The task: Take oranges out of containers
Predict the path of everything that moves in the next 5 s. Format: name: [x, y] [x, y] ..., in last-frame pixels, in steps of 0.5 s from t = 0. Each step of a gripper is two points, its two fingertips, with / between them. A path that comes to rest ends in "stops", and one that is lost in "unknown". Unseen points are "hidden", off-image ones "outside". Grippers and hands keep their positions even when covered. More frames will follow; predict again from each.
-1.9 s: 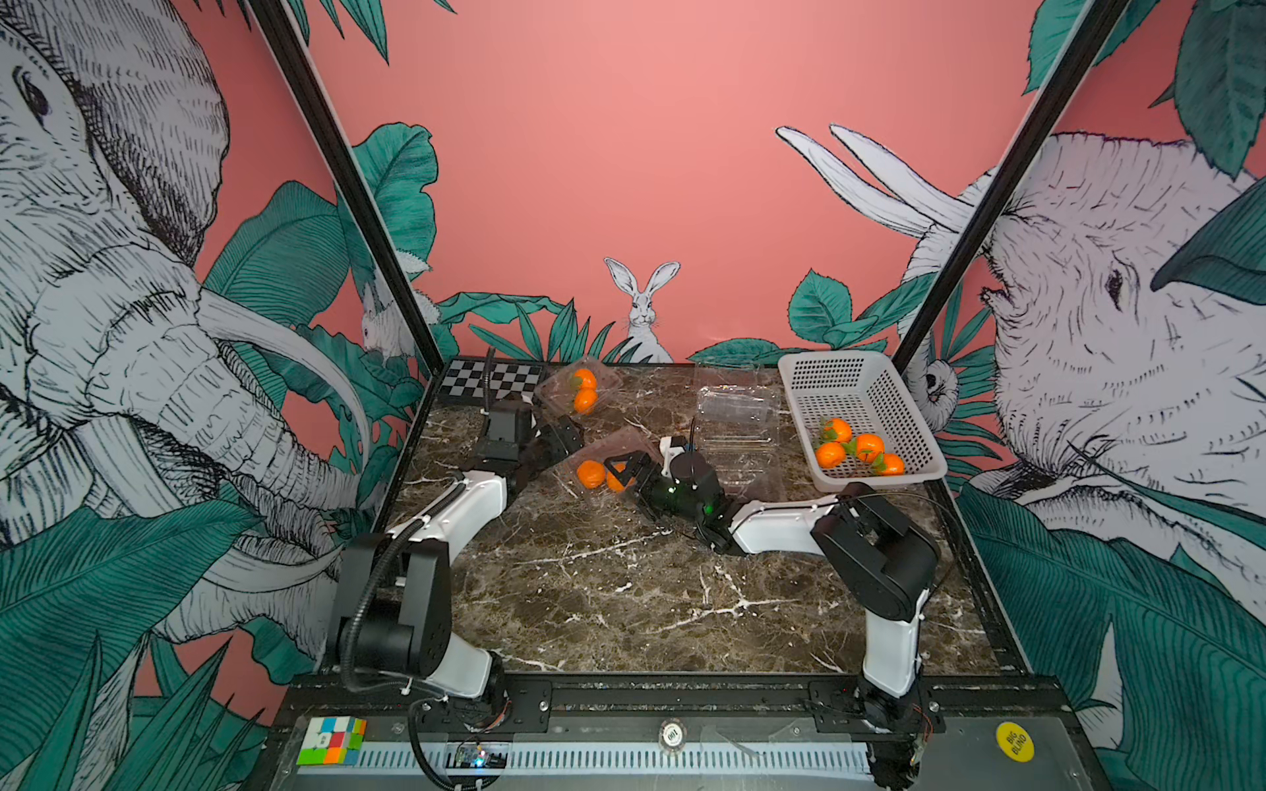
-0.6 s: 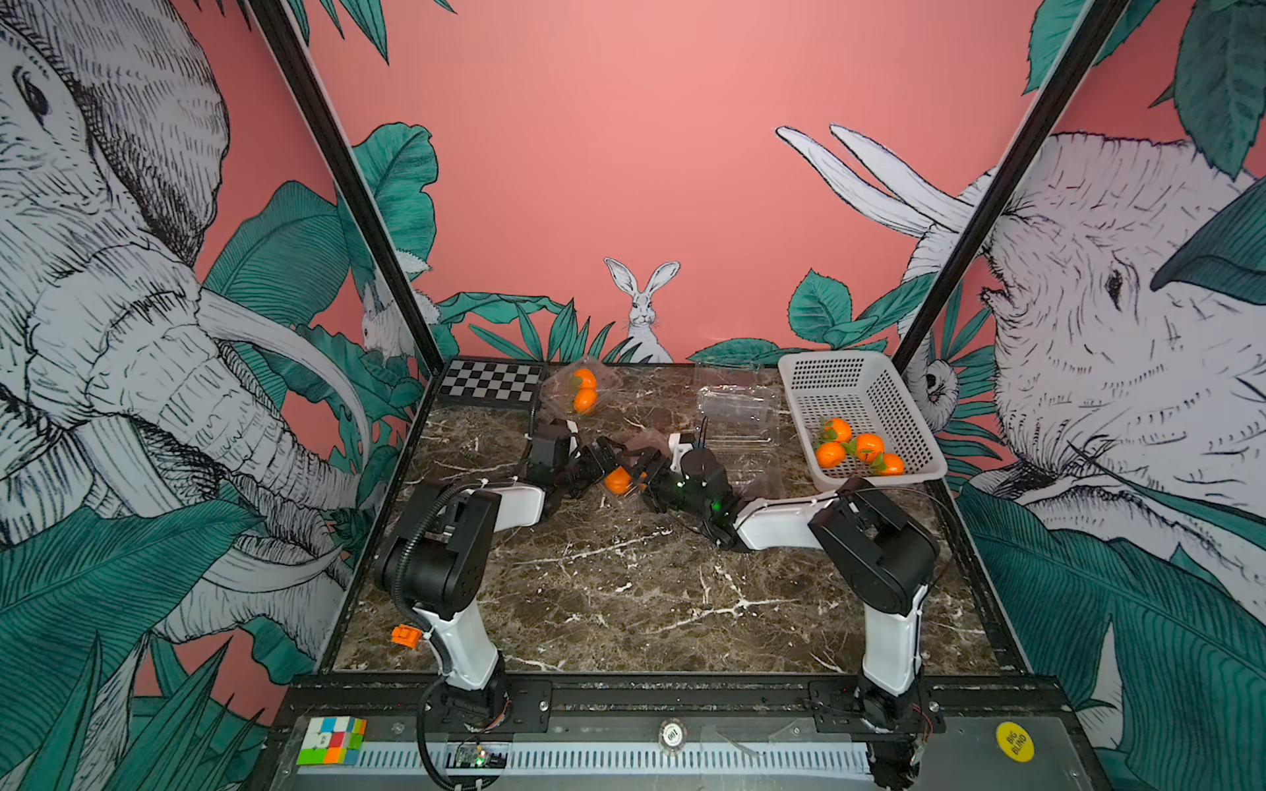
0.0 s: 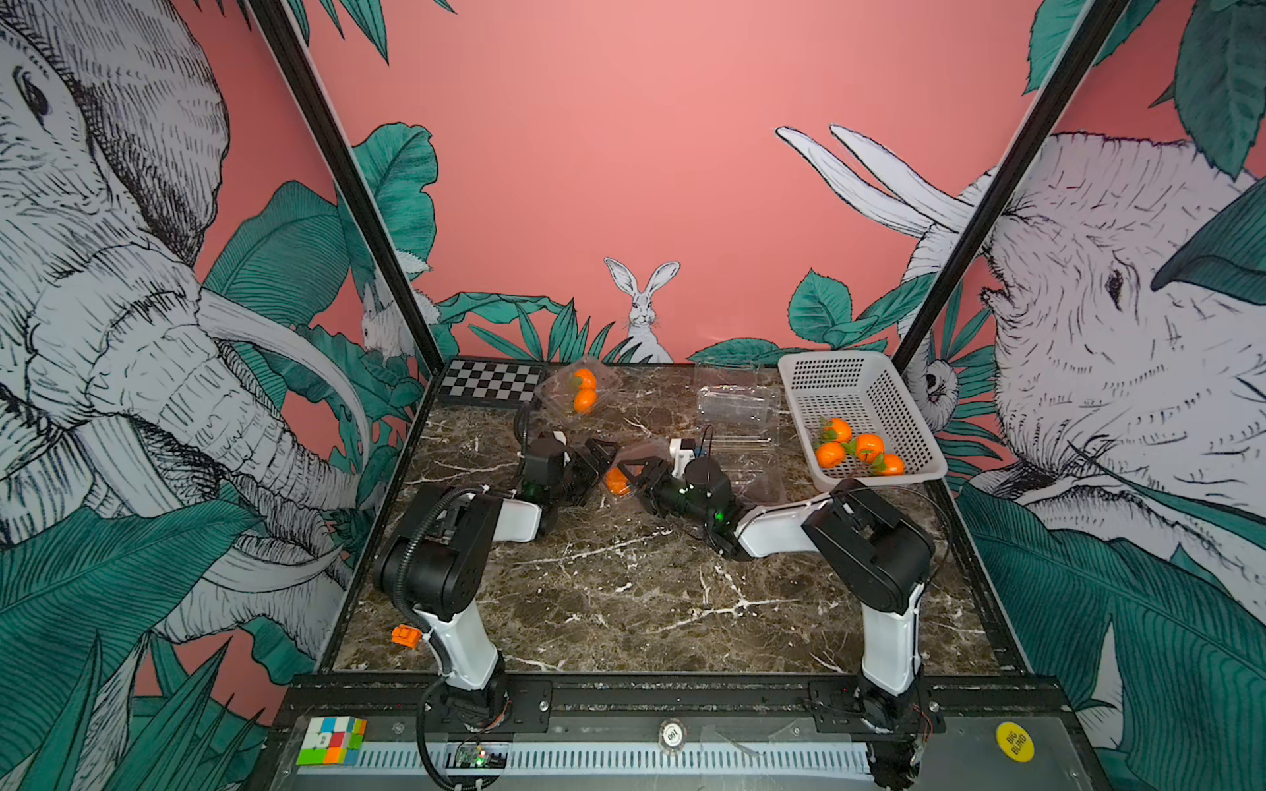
orange: [635, 469] [659, 459] [659, 456] [659, 453] hidden hidden hidden [649, 459] stops
left gripper: [611, 463]/[601, 441] [588, 481]/[591, 463] [592, 490]/[597, 474] stops

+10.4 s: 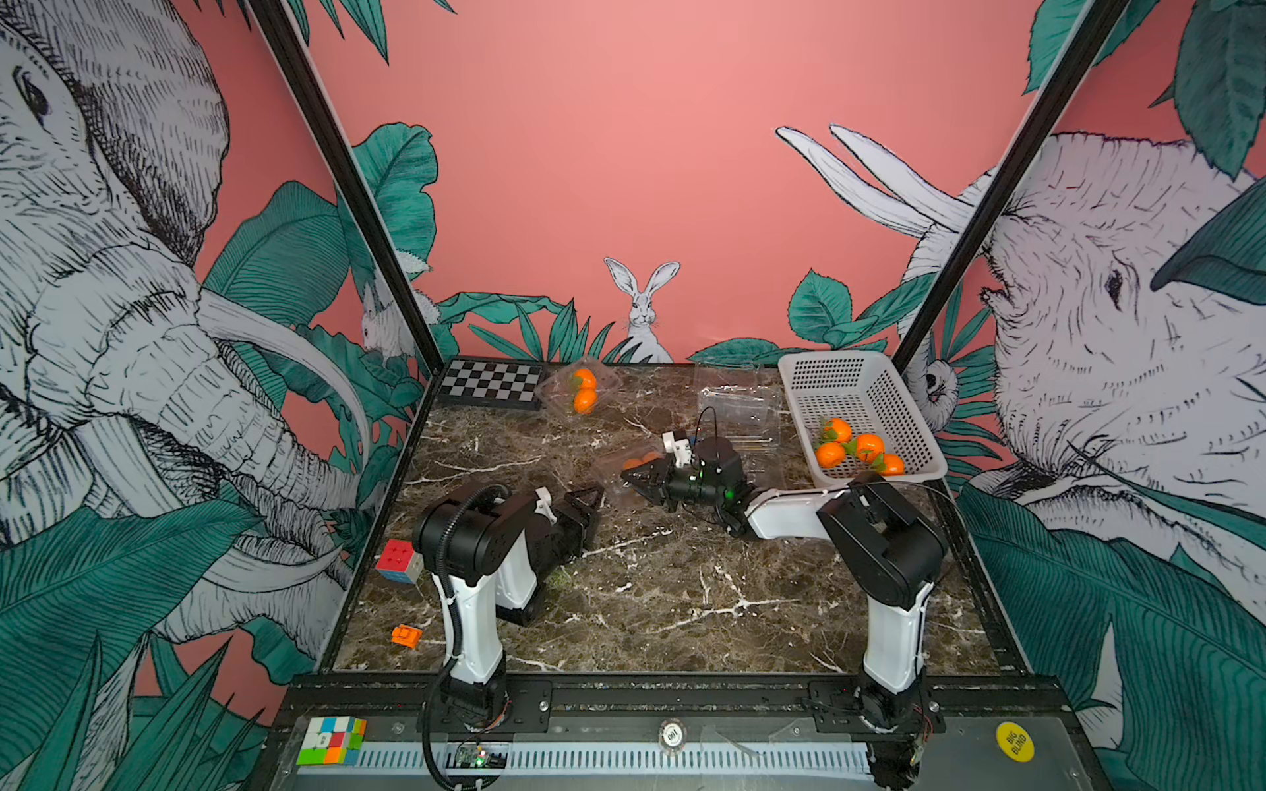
left gripper: [599, 498]/[603, 486] [599, 498]/[603, 486] [598, 498]/[602, 486] [597, 498]/[601, 486] [597, 498]/[601, 486] [597, 499]/[600, 487] [594, 502]/[596, 490] [597, 502]/[600, 490] [585, 505]/[589, 492] [573, 502]/[580, 487] [578, 487]/[580, 466]
right gripper: [621, 473]/[637, 486] [621, 475]/[637, 489] [621, 477]/[637, 491] [622, 480]/[638, 493] [622, 484]/[639, 496] [613, 484]/[632, 498] [602, 489]/[621, 502] [599, 473]/[618, 486] [596, 448]/[612, 459] [598, 439]/[613, 448] [625, 459]/[639, 473]

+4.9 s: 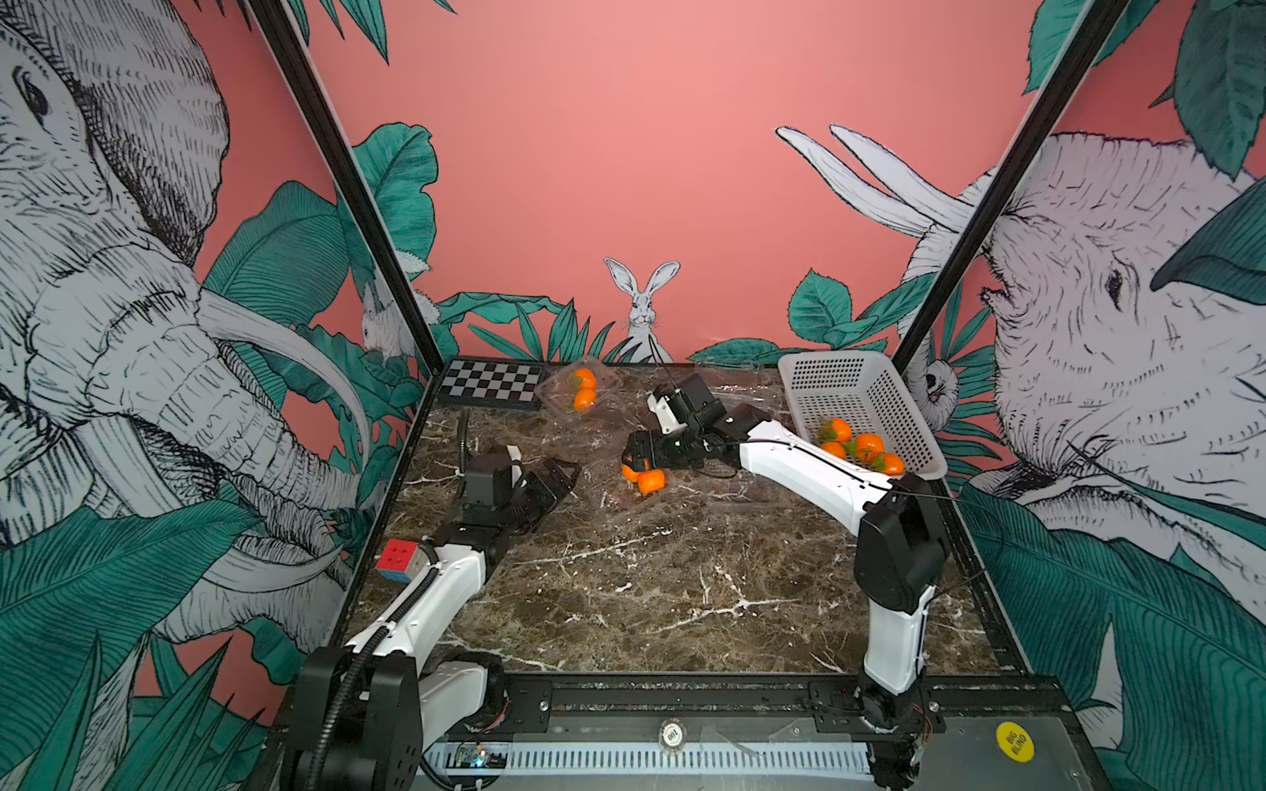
orange: [633, 469] [633, 467] [625, 471] [624, 473] [624, 476] [623, 479] [622, 477] [621, 477] [621, 475] [730, 425] [814, 420]
orange: [651, 481] [647, 481] [639, 490] [640, 492] [640, 493] [641, 494] [638, 494] [637, 494] [637, 484] [621, 481] [621, 479]
left gripper: [572, 486]/[580, 465] [603, 488]/[582, 469] [607, 490]/[582, 475] [607, 492]/[582, 477] [607, 493]/[582, 479] [607, 494]/[582, 481] [607, 494]/[582, 481] [607, 502]/[580, 486] [605, 488]/[580, 473] [677, 449]/[665, 431] [748, 458]/[745, 438]
right gripper: [623, 457]/[637, 469] [633, 469]/[645, 492] [631, 465]/[645, 494] [626, 466]/[642, 495] [622, 467]/[638, 496] [617, 469]/[635, 496] [616, 467]/[632, 495] [615, 467]/[631, 494] [617, 457]/[635, 484] [732, 405]/[736, 431] [817, 400]/[822, 420]

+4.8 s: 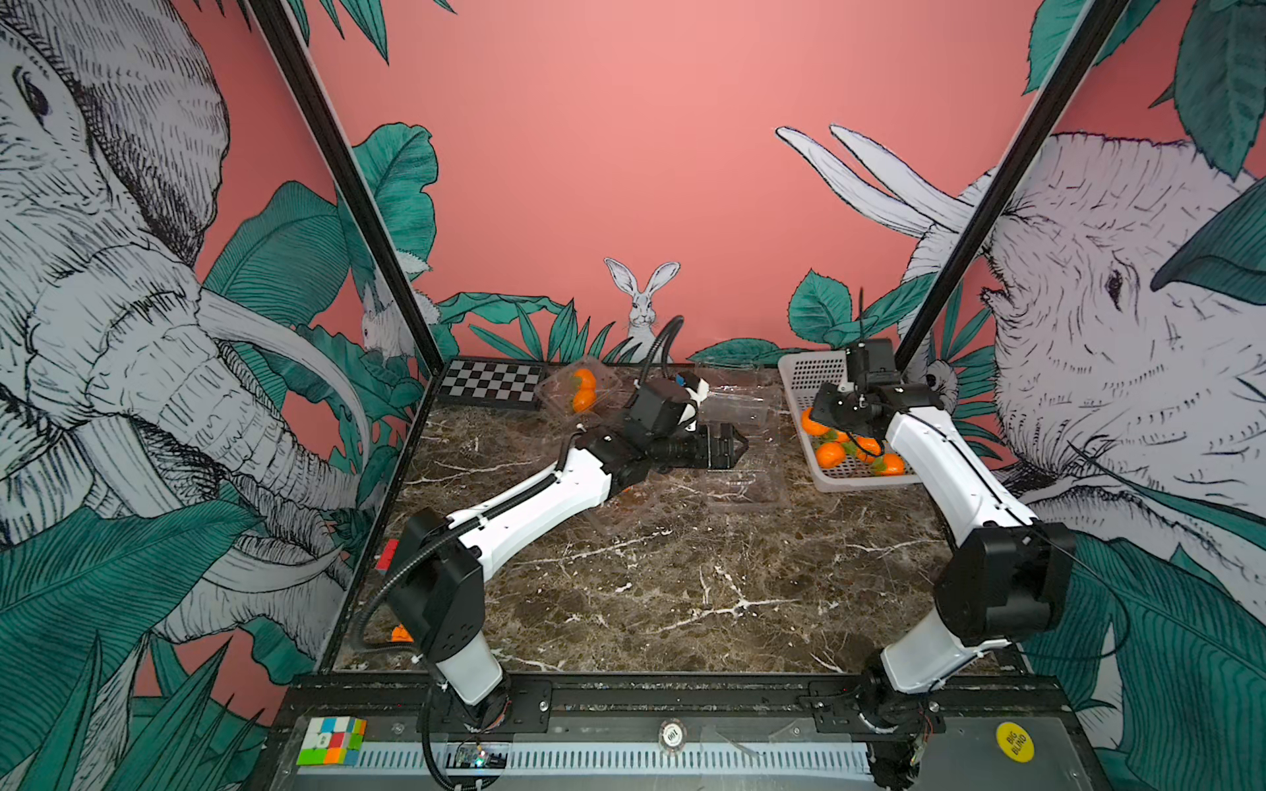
orange: [621, 479] hidden hidden [621, 479] [620, 479] hidden hidden hidden hidden hidden [847, 403]
left gripper: [744, 453]/[740, 433] [753, 464]/[752, 444] [735, 465]/[737, 443] [656, 463]/[656, 438] [589, 487]/[573, 467] [586, 491]/[563, 475] [587, 485]/[564, 469] [614, 463]/[597, 446] [712, 432]/[706, 413] [797, 438]/[795, 419] [785, 443]/[786, 422]
right gripper: [815, 403]/[819, 423] [820, 396]/[826, 416] [806, 389]/[814, 410] [731, 406]/[737, 430] [633, 457]/[639, 483] [612, 468]/[620, 493] [611, 467]/[620, 492] [659, 438]/[667, 463] [783, 392]/[789, 413] [845, 398]/[855, 415] [839, 387]/[855, 404]

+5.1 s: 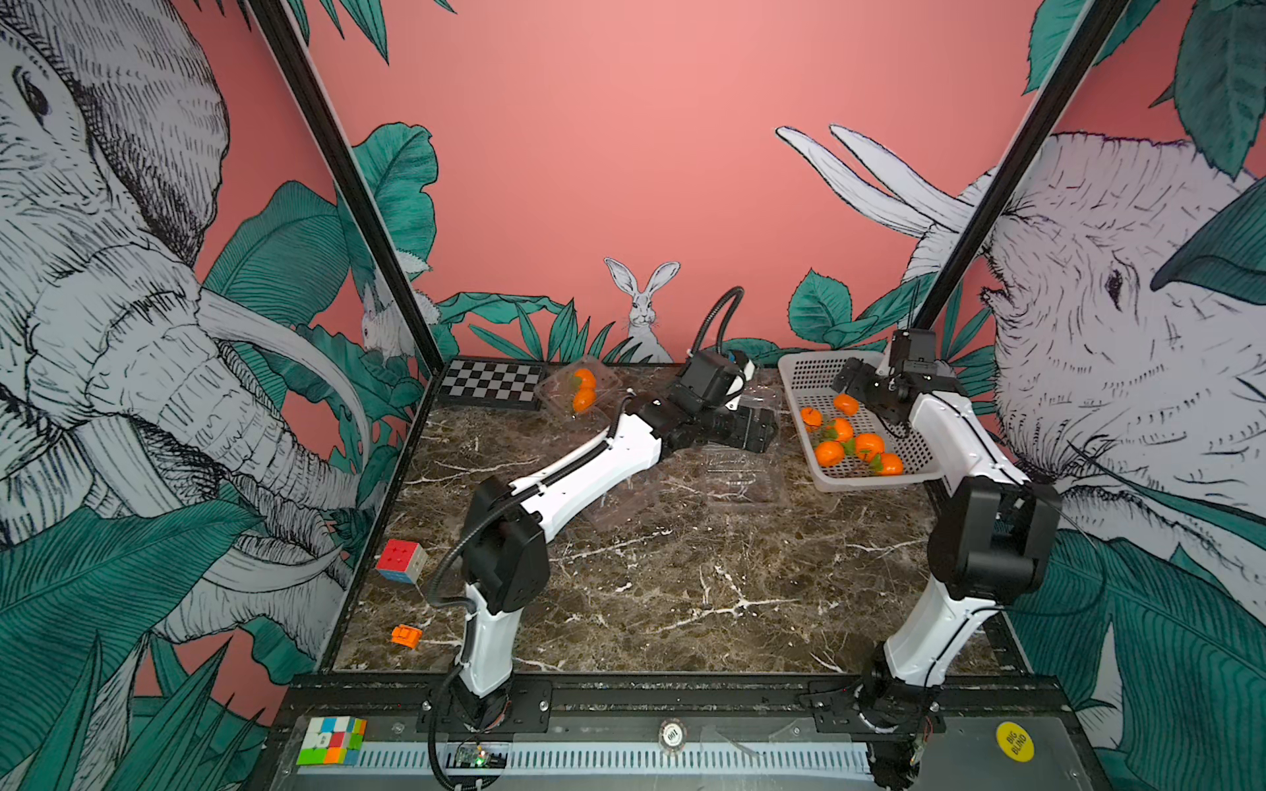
orange: [847, 403] hidden [807, 395] stops
clear plastic clamshell container: [623, 483] [623, 483] [623, 483] [625, 467] [627, 451] [631, 436] [639, 422] [647, 407] [653, 400] stops
left gripper: [772, 441]/[775, 419] [635, 455]/[639, 429] [607, 508]/[591, 486] [612, 481]/[594, 462] [616, 455]/[596, 437] [618, 429]/[597, 413] [615, 406]/[596, 390] [611, 383]/[596, 367] [613, 369]/[599, 354] stops
right gripper: [837, 378]/[855, 395] [706, 386]/[710, 411] [631, 453]/[641, 479] [637, 445]/[647, 471] [644, 437]/[654, 463] [651, 427]/[661, 452] [663, 407]/[673, 430] [676, 388]/[685, 408] [677, 381]/[687, 401] [672, 383]/[680, 402] [667, 386]/[675, 407]

